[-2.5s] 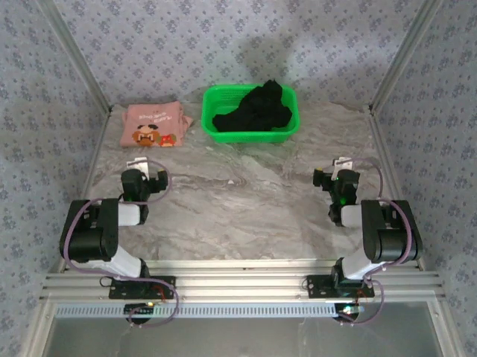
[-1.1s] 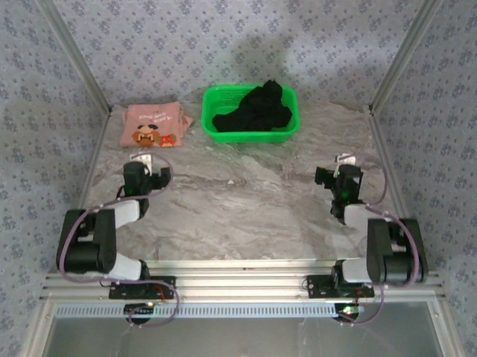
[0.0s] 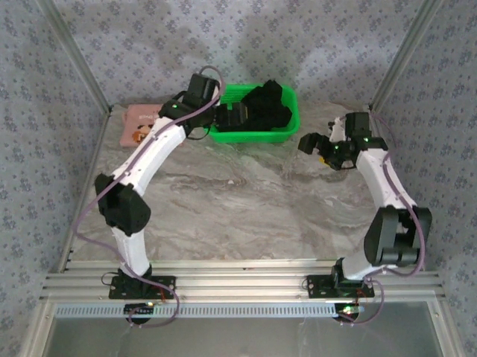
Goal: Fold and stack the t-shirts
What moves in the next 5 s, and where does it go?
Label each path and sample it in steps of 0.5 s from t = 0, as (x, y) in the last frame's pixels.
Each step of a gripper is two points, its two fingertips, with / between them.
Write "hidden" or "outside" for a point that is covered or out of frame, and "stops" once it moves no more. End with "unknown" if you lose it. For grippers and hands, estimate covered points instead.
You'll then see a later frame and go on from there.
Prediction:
black t-shirt: (256, 112) (256, 112) (256, 112) (260, 123) (265, 149) (259, 150) (241, 124) (233, 86) (192, 178) (218, 184) (221, 198)
green plastic basket: (250, 113) (250, 113) (250, 113) (253, 125) (257, 149) (263, 160) (274, 159) (327, 145) (367, 137) (370, 133) (370, 135)
robot's left gripper: (200, 113)/(228, 110) (212, 115)/(238, 110) (205, 126)/(230, 121) (209, 119)/(234, 114) (235, 138)/(258, 140) (250, 161)/(251, 161) (225, 105)/(226, 105) (184, 64)/(185, 64) (176, 140)/(177, 140) (183, 146)/(191, 145) (146, 180)/(161, 168)
robot's right gripper: (300, 148)/(319, 159) (297, 132)/(308, 143) (293, 126)/(301, 135) (296, 138)/(298, 140) (302, 174)/(305, 176) (307, 183)/(309, 185) (316, 183)/(318, 186) (344, 183)/(345, 186) (358, 175)/(356, 179) (350, 156)/(346, 177) (284, 174)/(299, 188)

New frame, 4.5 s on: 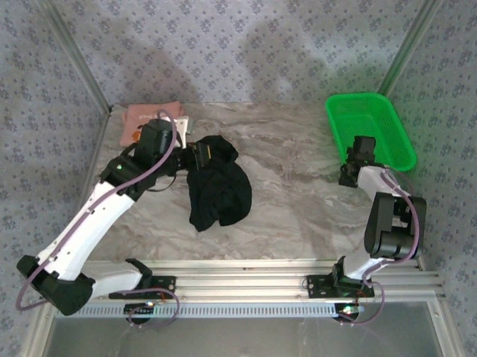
black t-shirt: (218, 184) (221, 198) (222, 198) (223, 183) (224, 166) (232, 148) (249, 118) (226, 166) (214, 185) stops
robot's left gripper: (184, 146)/(191, 145) (146, 179)/(161, 167) (172, 205)/(187, 195) (191, 181)/(192, 181) (155, 144)/(155, 144) (157, 125)/(157, 125) (180, 54)/(181, 54) (148, 150)/(150, 149) (119, 177)/(133, 166) (140, 209)/(158, 199) (158, 219)/(176, 212)
robot's right gripper: (351, 156)/(346, 177) (285, 173)/(299, 188) (251, 208)/(266, 210) (262, 184)/(263, 185) (296, 138)/(296, 138) (320, 114)/(321, 114) (328, 71)/(328, 71) (239, 175)/(239, 175) (203, 192)/(203, 192) (204, 175)/(221, 180) (262, 168)/(279, 177)

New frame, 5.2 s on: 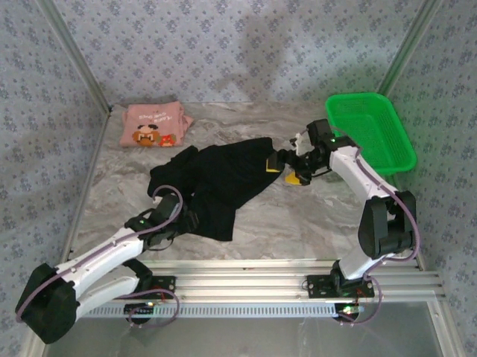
black t-shirt: (215, 182) (215, 182) (215, 182) (213, 180) (211, 177) (216, 171) (226, 162) (235, 153) (241, 176) (241, 181) (241, 181)
robot's left gripper: (163, 220)/(180, 214) (167, 223)/(181, 218) (176, 220)/(180, 218) (165, 198)/(165, 198) (153, 197)/(153, 197) (145, 158)/(145, 158) (141, 38)/(141, 38) (139, 124)/(139, 124) (139, 200)/(139, 200) (143, 202)/(143, 202) (147, 199)/(147, 199)
robot's right gripper: (268, 170)/(285, 179) (271, 168)/(288, 177) (272, 167)/(288, 177) (277, 168)/(293, 177) (269, 170)/(279, 174) (285, 137)/(285, 137) (320, 62)/(320, 63) (297, 144)/(298, 144) (279, 202)/(289, 208) (315, 201)/(324, 215) (320, 204)/(324, 220)

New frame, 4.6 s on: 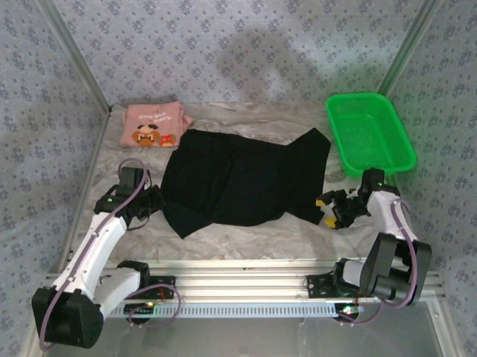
black t-shirt: (241, 181) (241, 181) (241, 181) (241, 174) (241, 156) (241, 151) (240, 146) (241, 130) (245, 80) (237, 77) (232, 129)
robot's left gripper: (144, 202)/(144, 202) (147, 199)/(147, 199) (147, 202)/(147, 202) (147, 204)/(147, 204) (132, 154)/(132, 154) (98, 85)/(98, 85) (61, 32)/(61, 32) (107, 11)/(107, 11) outside outside (131, 139)/(131, 139)
robot's right gripper: (317, 205)/(325, 220) (320, 205)/(324, 220) (317, 205)/(320, 217) (318, 213)/(318, 214) (340, 145)/(340, 146) (365, 88)/(365, 89) (395, 49)/(395, 49) (375, 45)/(375, 45) (376, 4)/(376, 5) (390, 11)/(390, 11) (346, 145)/(346, 145)

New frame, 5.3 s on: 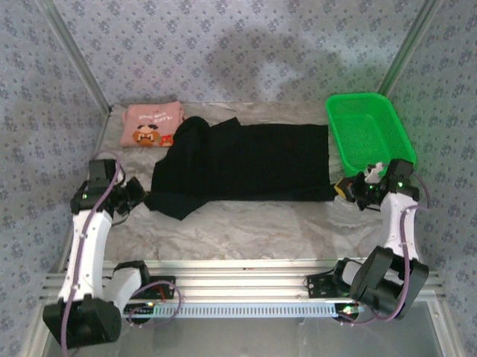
black t-shirt: (238, 165) (238, 176) (240, 179) (242, 183) stops
robot's left gripper: (126, 200)/(126, 200) (113, 220)/(113, 220) (105, 208)/(105, 208) (125, 193)/(125, 193) (132, 175)/(132, 175) (132, 176)/(132, 176) (138, 170)/(138, 170) (138, 167)/(153, 164) (126, 199)/(142, 185) (137, 224)/(148, 214) (141, 218)/(142, 217)
robot's right gripper: (336, 186)/(336, 187) (336, 217)/(336, 218) (346, 223)/(346, 223) (347, 222)/(347, 222) (336, 209)/(337, 209) (335, 206)/(335, 206) (332, 204)/(333, 204) (328, 190)/(340, 197) (315, 196)/(333, 209) (312, 221)/(327, 233) (320, 224)/(328, 230)

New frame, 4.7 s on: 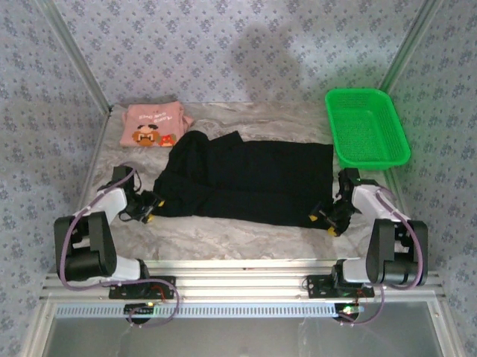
robot's left gripper: (139, 219)/(148, 210) (137, 217)/(138, 216) (131, 224)/(132, 224) (122, 220)/(137, 207) (162, 217)/(172, 205) (170, 218)/(177, 207) (176, 211)/(176, 211) (179, 191)/(179, 191) (188, 185)/(188, 185) (191, 179)/(191, 179) (195, 176)/(195, 176)
robot's right gripper: (313, 220)/(327, 231) (326, 226)/(329, 228) (334, 227)/(335, 228) (322, 205)/(343, 221) (288, 189)/(311, 199) (280, 186)/(303, 194) stops

